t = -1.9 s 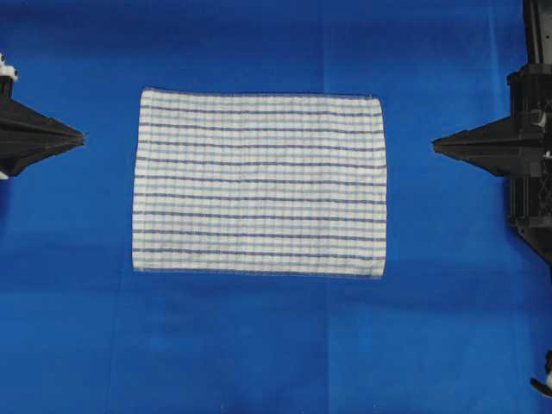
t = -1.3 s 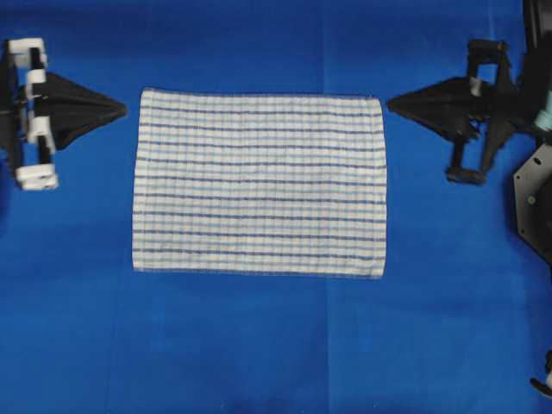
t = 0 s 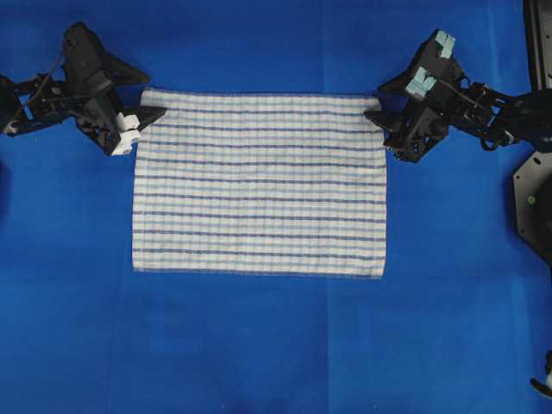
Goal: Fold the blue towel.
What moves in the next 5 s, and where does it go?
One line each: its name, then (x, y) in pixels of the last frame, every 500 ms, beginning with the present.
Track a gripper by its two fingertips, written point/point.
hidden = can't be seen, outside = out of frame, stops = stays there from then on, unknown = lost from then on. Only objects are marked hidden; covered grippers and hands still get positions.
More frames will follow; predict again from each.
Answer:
blue-striped white towel: (260, 184) (260, 183) (260, 183) (260, 188) (260, 207) (260, 226) stops
robot's left gripper: (148, 78)/(167, 111) (158, 97)/(160, 101) (162, 97)/(164, 102) (165, 118)/(167, 122) (153, 159)/(153, 164) (137, 190)/(137, 195) (136, 217)/(135, 222) (144, 219)/(143, 229) (149, 211)/(140, 258) (167, 183)/(164, 229) (173, 158)/(178, 199)
robot's right gripper: (366, 117)/(386, 89) (371, 110)/(374, 107) (373, 101)/(375, 98) (375, 120)/(377, 116) (387, 158)/(388, 154) (389, 199)/(390, 195) (383, 217)/(384, 213) (376, 234)/(377, 226) (376, 266)/(380, 217) (370, 228)/(376, 179) (366, 207)/(377, 162)

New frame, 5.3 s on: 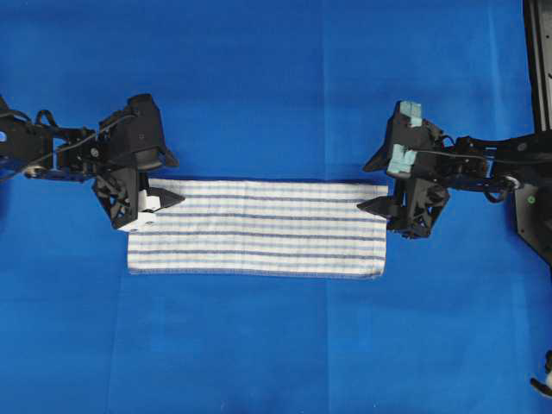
blue-striped white towel: (257, 228) (257, 228) (258, 225) (271, 212) (294, 191) (314, 174) (332, 168) (321, 169) (299, 170) (293, 170) (284, 169)
robot's left gripper: (177, 164)/(183, 201) (181, 183)/(182, 187) (181, 182)/(182, 186) (186, 189)/(186, 194) (235, 226)/(235, 230) (302, 240)/(302, 245) (355, 245)/(357, 250) (320, 243)/(321, 247) (280, 244)/(281, 248) (265, 249)/(266, 253) (256, 238)/(269, 268)
robot's right gripper: (359, 208)/(371, 167) (364, 197)/(365, 194) (363, 195)/(363, 192) (367, 185)/(368, 183) (350, 108)/(352, 106) (333, 57)/(335, 54) (330, 41)/(331, 38) (304, 42)/(306, 39) (272, 43)/(273, 40) (265, 50)/(266, 47) (252, 63)/(273, 19)

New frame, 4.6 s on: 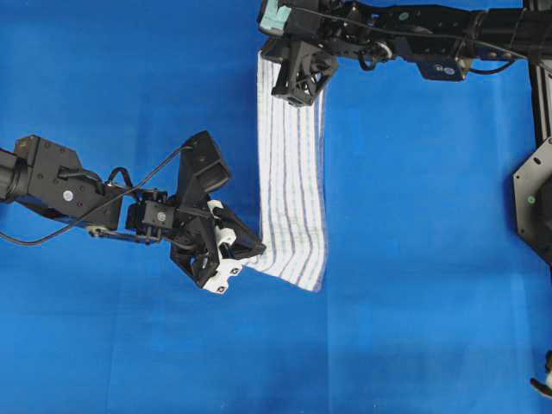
blue-striped white towel: (292, 170) (282, 169) (278, 169) (278, 169) (278, 169) (278, 169) (278, 169) (278, 166) (274, 156) (273, 148) (273, 153)
robot's left gripper: (262, 249)/(264, 253) (253, 233)/(271, 273) (205, 224)/(222, 264) (211, 162)/(220, 213) (217, 128)/(228, 180) (225, 75)/(242, 125) (234, 33)/(256, 76) (241, 51)/(254, 75) (253, 58)/(255, 63) (252, 34)/(254, 39) (255, 45)/(257, 50)
robot's right gripper: (263, 50)/(265, 46) (252, 63)/(273, 19) (273, 62)/(294, 15) (313, 129)/(326, 77) (323, 150)/(334, 97) (319, 112)/(337, 65) (305, 84)/(327, 44) (305, 78)/(320, 52) (308, 68)/(312, 63) (308, 53)/(311, 47) (309, 55)/(313, 50)

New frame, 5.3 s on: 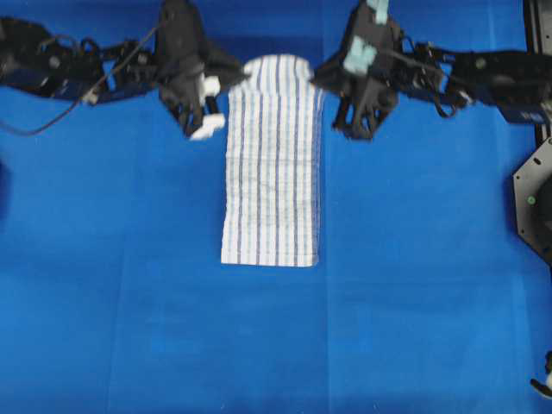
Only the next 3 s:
blue-striped white towel: (273, 162) (272, 194) (271, 204) stops
robot's left gripper: (249, 71)/(250, 77) (246, 161)/(247, 167) (241, 214)/(241, 220) (241, 221)/(241, 227) (240, 217)/(240, 236) (232, 207)/(225, 267) (188, 181)/(180, 243)
robot's right gripper: (312, 84)/(314, 77) (314, 166)/(316, 159) (314, 203)/(315, 196) (312, 215)/(313, 208) (307, 240)/(313, 193) (320, 240)/(322, 187) (356, 233)/(353, 174)

